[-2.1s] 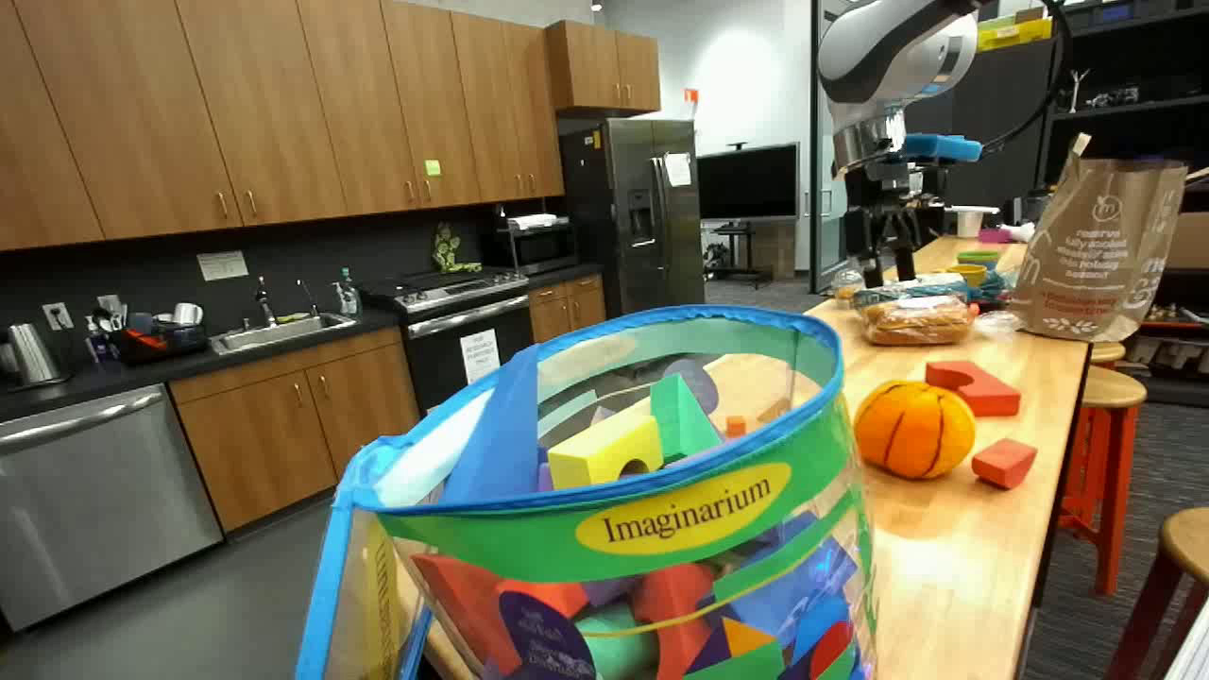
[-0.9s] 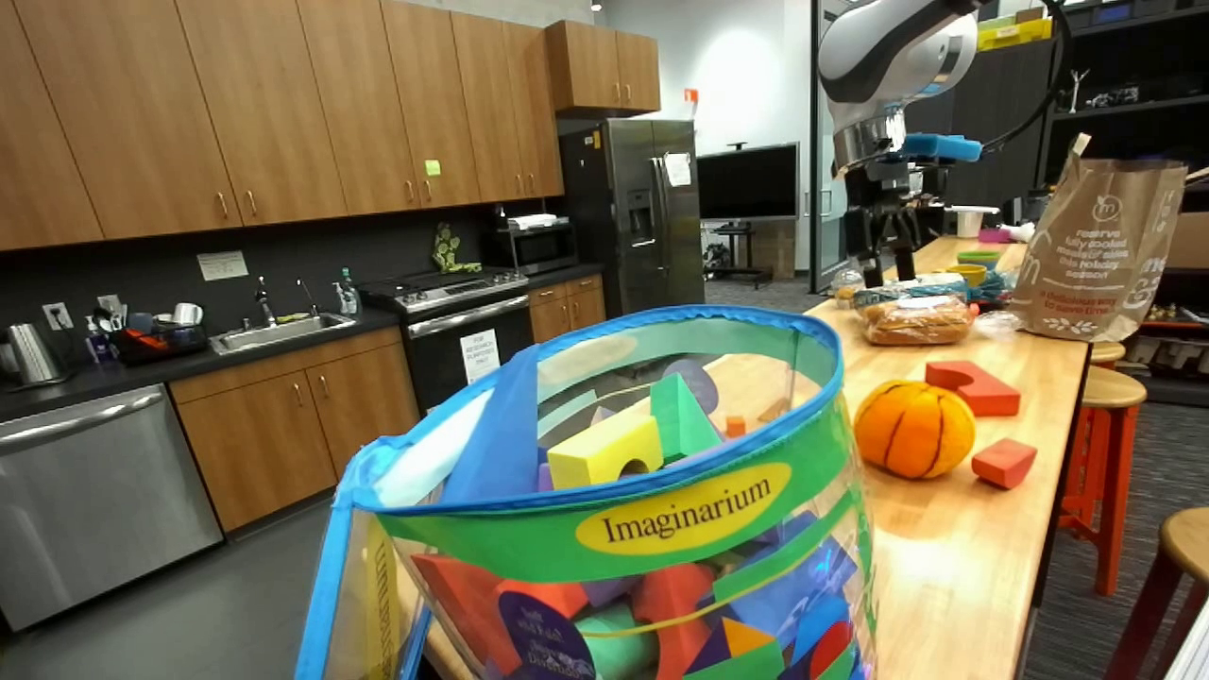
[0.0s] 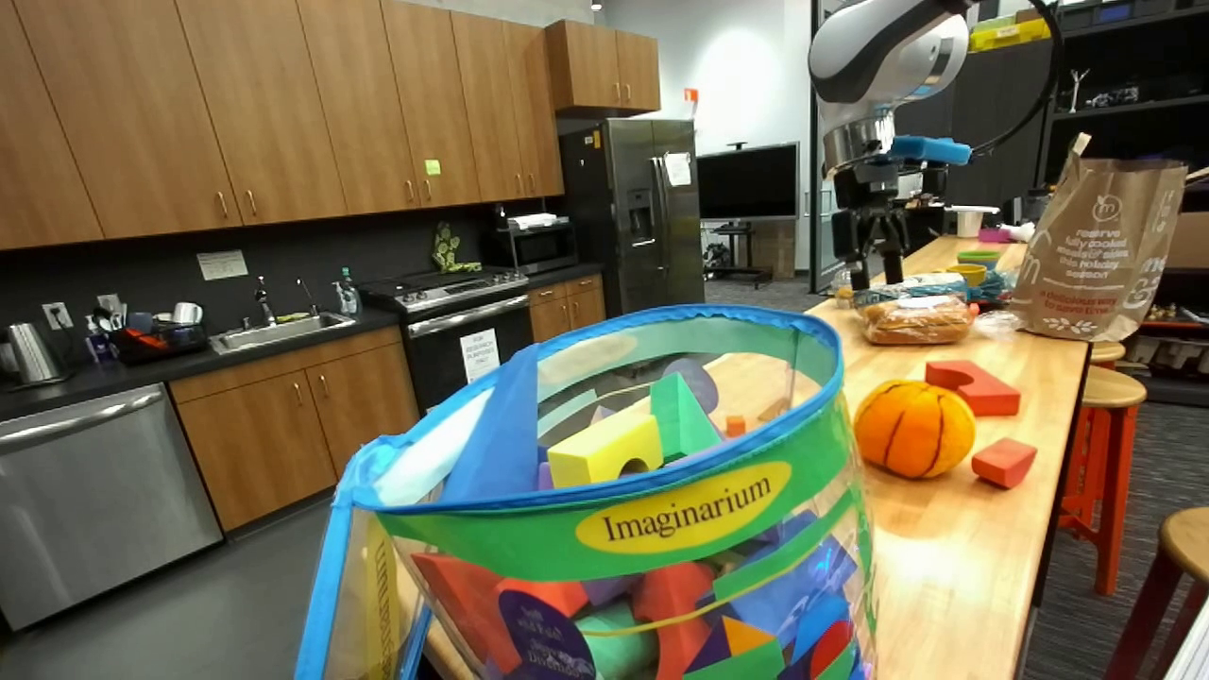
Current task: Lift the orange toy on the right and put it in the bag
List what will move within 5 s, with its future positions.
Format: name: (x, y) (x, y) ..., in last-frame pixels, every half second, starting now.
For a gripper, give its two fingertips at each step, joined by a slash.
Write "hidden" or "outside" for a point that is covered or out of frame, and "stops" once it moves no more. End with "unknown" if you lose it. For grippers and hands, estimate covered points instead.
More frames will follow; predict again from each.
black robot gripper: (861, 289)/(895, 283) (845, 312)/(890, 306) (859, 333)/(915, 329) (889, 339)/(950, 334) (916, 327)/(980, 319) (911, 332)/(976, 323) (895, 346)/(960, 331) (920, 351)/(988, 338) (948, 357)/(1020, 345) stops

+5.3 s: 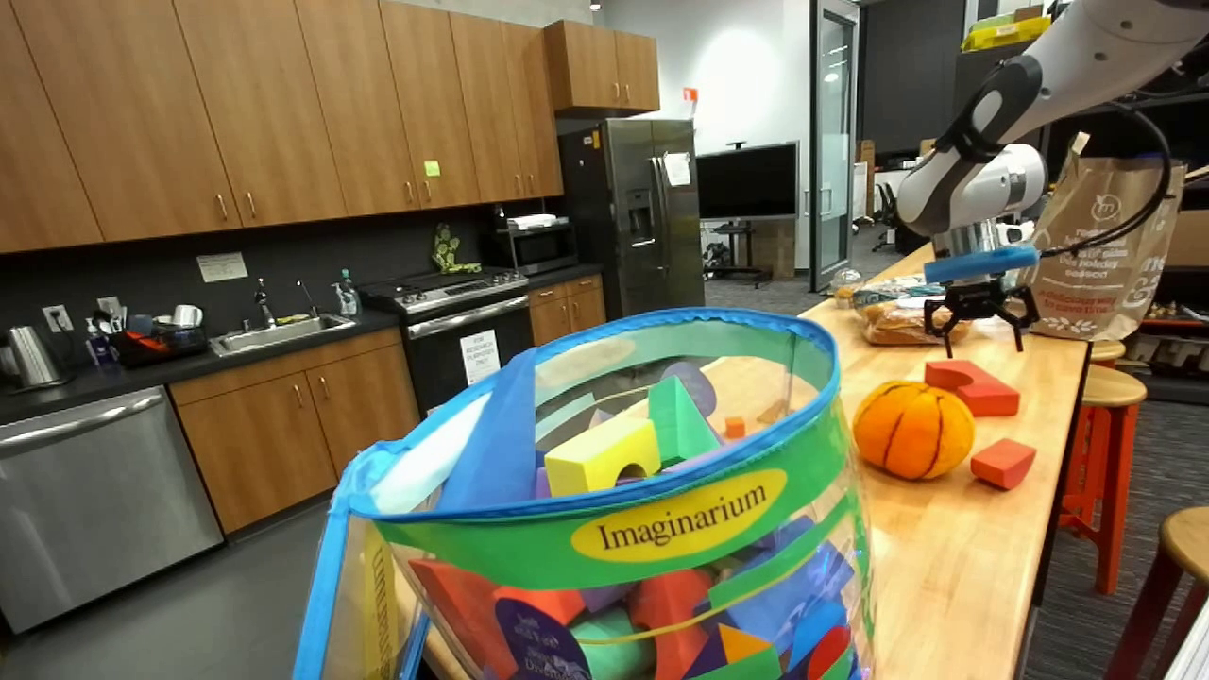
orange-red arch block: (971, 387) (971, 387) (971, 387) (966, 387) (982, 384) (984, 331) (963, 262) (943, 236) (925, 216) (906, 196) (917, 176)
black robot gripper: (950, 357)/(1020, 349) (945, 371)/(1011, 364) (939, 385)/(1001, 378) (955, 383)/(991, 377) (974, 378)/(1005, 369) (978, 329)/(1005, 318) (954, 264)/(980, 252) (933, 241)/(958, 231) (914, 225)/(937, 216) (895, 209)/(916, 201) (904, 184)/(925, 182)

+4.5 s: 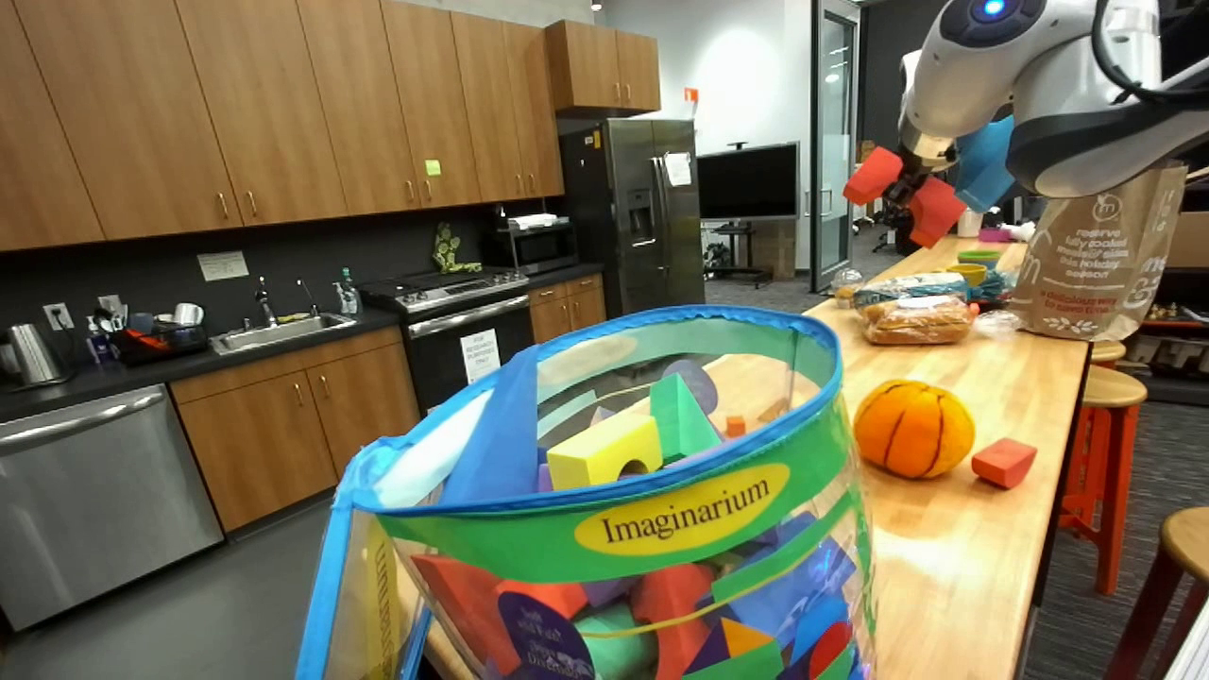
orange-red arch block: (905, 195) (915, 174) (882, 146) (851, 119) (818, 111) (780, 96) (735, 65) (691, 34) (682, 7) (677, 16) (673, 6)
black robot gripper: (894, 208)/(914, 200) (901, 182)/(923, 180) (866, 159)/(889, 157) (835, 145)/(859, 142) (807, 150)/(830, 144) (772, 142)/(794, 136) (726, 111)/(744, 107) (679, 80)/(695, 77) (666, 30)/(680, 33) (659, 44)/(673, 42) (654, 22)/(669, 23)

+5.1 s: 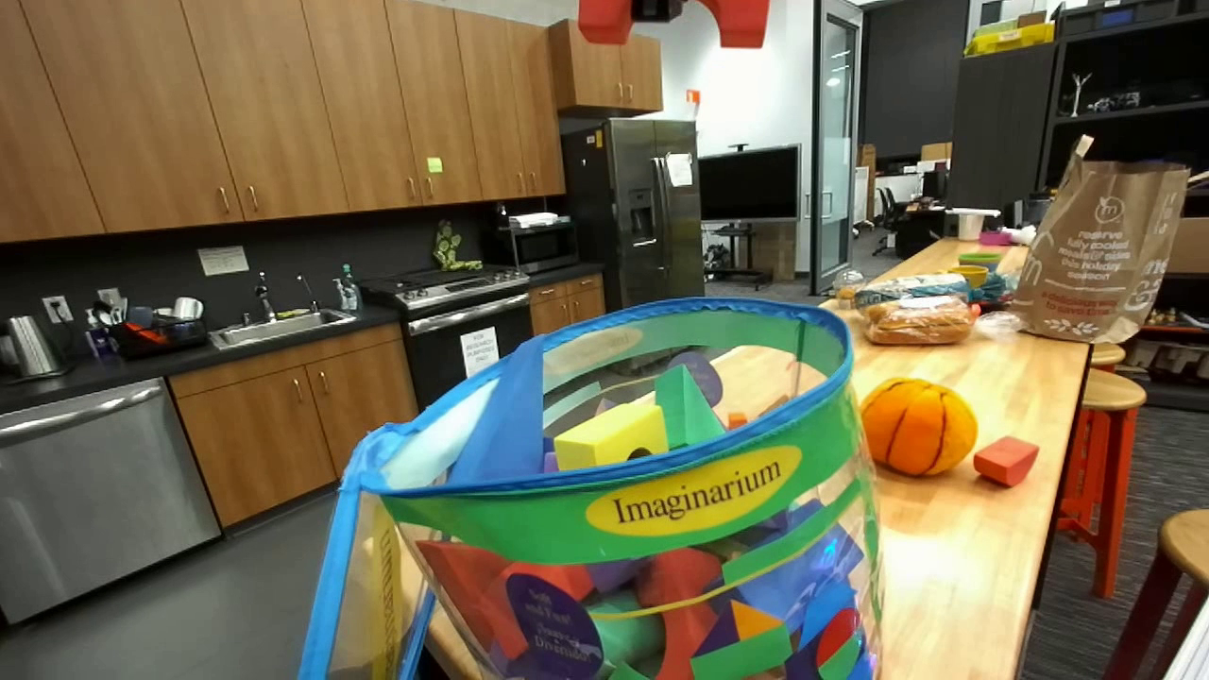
orange-red arch block: (673, 4) (690, 0) (650, 57) (636, 99) (680, 115) (693, 168) (751, 188) (783, 185) (775, 187) (760, 235) (746, 306)
black robot gripper: (654, 17)/(669, 19) outside outside (617, 123)/(634, 122) (662, 130)/(676, 139) (682, 168)/(689, 185) (746, 188)/(745, 205) (788, 181)/(775, 202) (806, 174)/(773, 205) (818, 192)/(772, 230) (823, 211)/(778, 251)

